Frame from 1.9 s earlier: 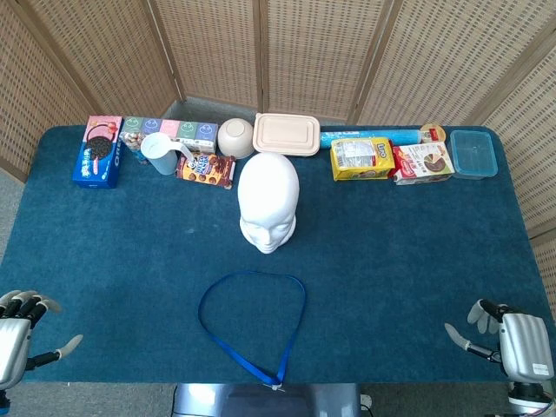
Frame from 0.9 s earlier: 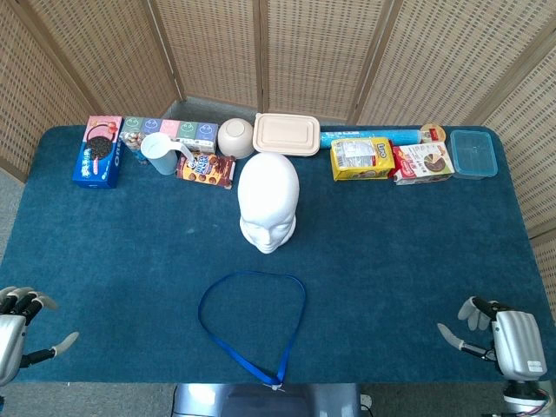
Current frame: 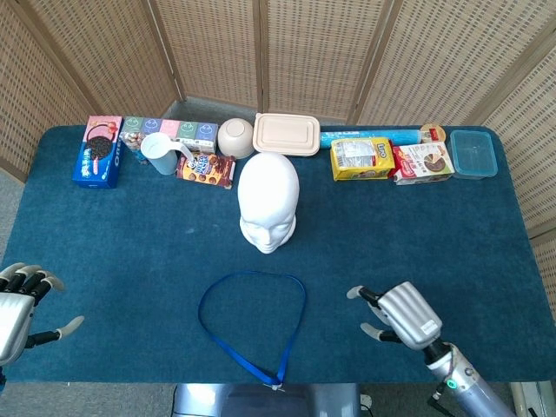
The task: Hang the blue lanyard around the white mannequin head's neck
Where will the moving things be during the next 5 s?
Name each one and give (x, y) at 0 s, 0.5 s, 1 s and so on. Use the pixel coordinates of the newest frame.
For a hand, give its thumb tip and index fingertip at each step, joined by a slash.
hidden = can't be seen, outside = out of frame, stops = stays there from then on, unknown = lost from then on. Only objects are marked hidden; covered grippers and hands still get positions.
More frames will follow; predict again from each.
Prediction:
left robot hand: (83, 318)/(63, 289) (94, 315)/(76, 284) (99, 316)/(83, 285) stops
right robot hand: (362, 325)/(348, 295) (341, 320)/(324, 300) (333, 313)/(312, 296) (320, 309)/(301, 298) (307, 313)/(288, 302) (300, 316)/(281, 306) (300, 317)/(282, 307) (301, 317)/(284, 307) (300, 316)/(284, 307) (299, 314)/(283, 306) (296, 313)/(283, 305)

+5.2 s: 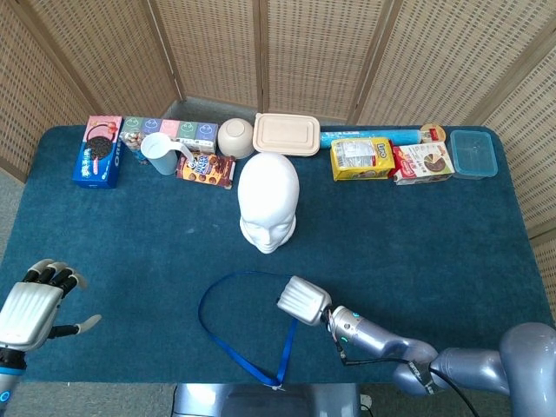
left robot hand: (100, 316)/(86, 288) (102, 316)/(87, 287) (103, 317)/(88, 288) (103, 318)/(89, 289) (104, 318)/(91, 288) (115, 317)/(105, 286) (144, 320)/(146, 288) (172, 322)/(187, 296) (183, 324)/(202, 301) (187, 326)/(207, 306) (190, 324)/(210, 307)

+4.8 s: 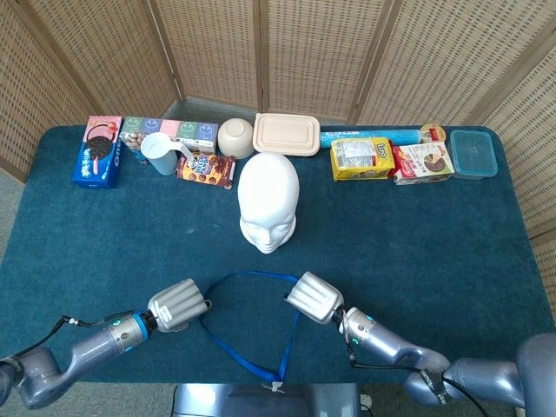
left robot hand: (189, 325)/(209, 307) (193, 323)/(212, 308) (197, 322)/(215, 308) (199, 321)/(217, 307) (200, 321)/(218, 306) (201, 321)/(220, 306) (201, 320)/(219, 306) (202, 319)/(216, 306) (205, 315)/(214, 307) (202, 313)/(210, 305) (199, 309)/(208, 301)

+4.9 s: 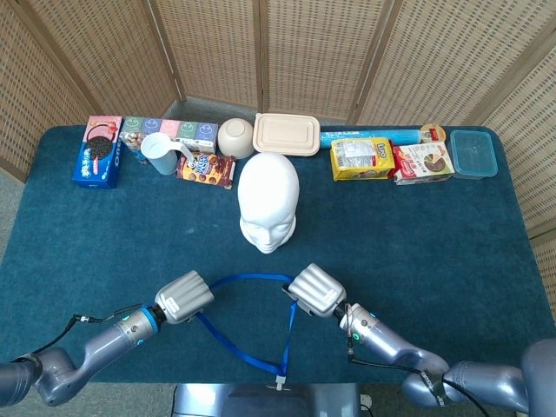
blue lanyard with badge: (250, 323) (249, 323) (252, 322) (256, 285) (255, 254) (252, 236) (247, 222) (245, 211) (244, 204) (240, 200) (238, 196)
left robot hand: (199, 310)/(208, 301) (201, 306)/(211, 297) (197, 295)/(204, 283) (189, 280)/(196, 267) (181, 259)/(188, 247) (178, 236)/(185, 224) (176, 213)/(181, 202) (175, 193)/(178, 182) (174, 180)/(178, 169) (171, 172)/(176, 161) (168, 167)/(173, 155)
right robot hand: (295, 300)/(286, 291) (297, 298)/(287, 289) (300, 292)/(291, 281) (314, 268)/(310, 261) (322, 243)/(320, 237) (317, 222)/(316, 215) (308, 205)/(308, 199) (303, 189)/(301, 183) (295, 179)/(293, 172) (289, 174)/(288, 167) (288, 168)/(286, 162)

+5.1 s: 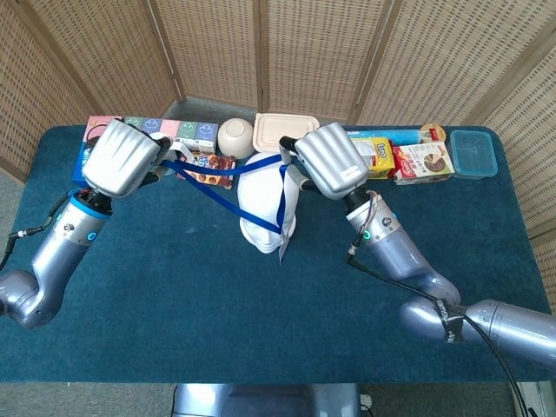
blue lanyard with badge: (238, 195) (242, 189) (247, 187) (251, 186) (253, 187) (255, 189) (255, 197) (264, 230) (266, 241) stops
left robot hand: (168, 166)/(173, 154) (172, 159)/(177, 149) (183, 159)/(186, 149) (189, 159)/(193, 151) (192, 163)/(197, 155) (193, 171)/(200, 159) (187, 181)/(196, 162) (186, 186)/(194, 162) (189, 190)/(189, 158) (185, 202)/(159, 176) (131, 234)/(112, 214)
right robot hand: (288, 167)/(286, 161) (291, 155)/(289, 148) (295, 152)/(293, 145) (298, 151)/(296, 144) (301, 152)/(300, 145) (306, 154)/(304, 148) (306, 158)/(307, 153) (295, 162)/(311, 161) (293, 158)/(311, 156) (306, 165)/(324, 164) (337, 202)/(355, 199)

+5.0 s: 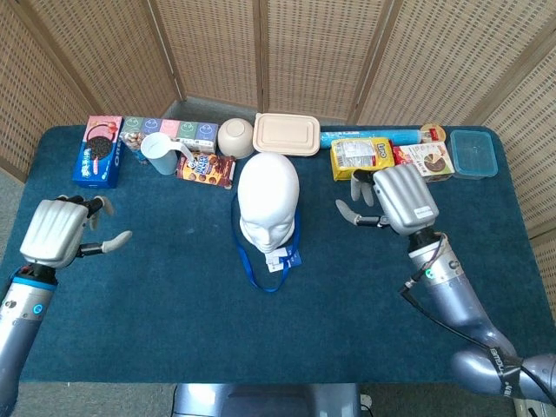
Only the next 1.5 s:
left robot hand: (131, 234)/(112, 214) (86, 279)/(67, 257) (62, 315)/(43, 295) (59, 335)/(39, 315)
right robot hand: (337, 202)/(355, 199) (384, 234)/(399, 228) (430, 270)/(444, 260) (449, 297)/(464, 288)

